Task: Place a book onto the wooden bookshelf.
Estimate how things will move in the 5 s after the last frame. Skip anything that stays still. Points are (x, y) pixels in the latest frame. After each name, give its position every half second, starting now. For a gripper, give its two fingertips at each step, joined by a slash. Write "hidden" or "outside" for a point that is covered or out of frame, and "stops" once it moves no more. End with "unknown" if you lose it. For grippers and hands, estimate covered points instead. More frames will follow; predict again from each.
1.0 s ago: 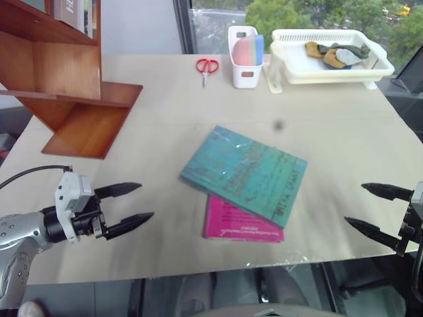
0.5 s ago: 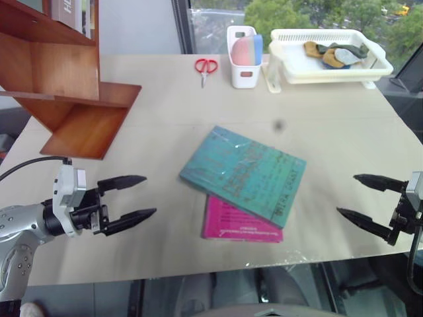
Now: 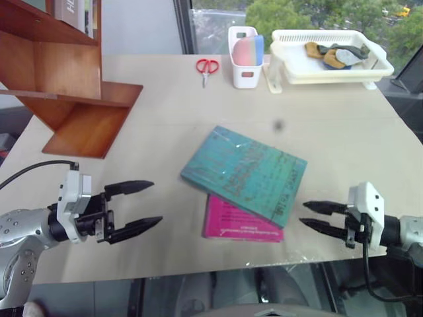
teal book: (245, 173) (245, 173) (243, 165) (243, 156) (240, 156) (238, 159) (231, 163) (230, 164) (231, 164) (231, 150) (220, 89)
pink book: (243, 192) (243, 192) (243, 192) (243, 192) (243, 192) (243, 192) (243, 192) (243, 192) (243, 192) (241, 191) (232, 187)
left gripper: (154, 183)/(163, 217) (159, 190)/(167, 226) (162, 190)/(171, 224) (164, 191)/(174, 221) (170, 186)/(183, 212) (171, 180)/(187, 202) (168, 187)/(182, 207) (172, 178)/(185, 188) (199, 171)/(204, 167) (207, 157)/(211, 154) (189, 101)/(194, 107)
right gripper: (303, 204)/(299, 219) (287, 217)/(285, 221) (270, 216)/(268, 220) (255, 216)/(253, 220) (254, 200)/(253, 204) (242, 170)/(241, 174) (228, 168)/(227, 171) (257, 153)/(252, 177) (303, 160)/(288, 202) (301, 158)/(284, 199) (291, 147)/(277, 188)

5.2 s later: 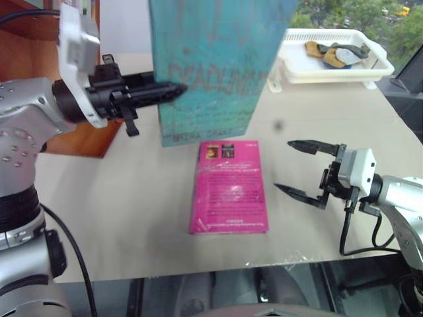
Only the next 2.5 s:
teal book: (215, 65) (111, 68) (61, 68) (57, 85) (58, 89) (58, 89)
left gripper: (182, 78)/(187, 88) (69, 68)/(66, 78) (18, 69)/(13, 78) outside outside (160, 122)/(169, 149)
right gripper: (288, 143)/(274, 184) (276, 138)/(265, 180) (268, 106)/(252, 154) (267, 101)/(250, 151) (272, 115)/(257, 159) (278, 133)/(266, 169)

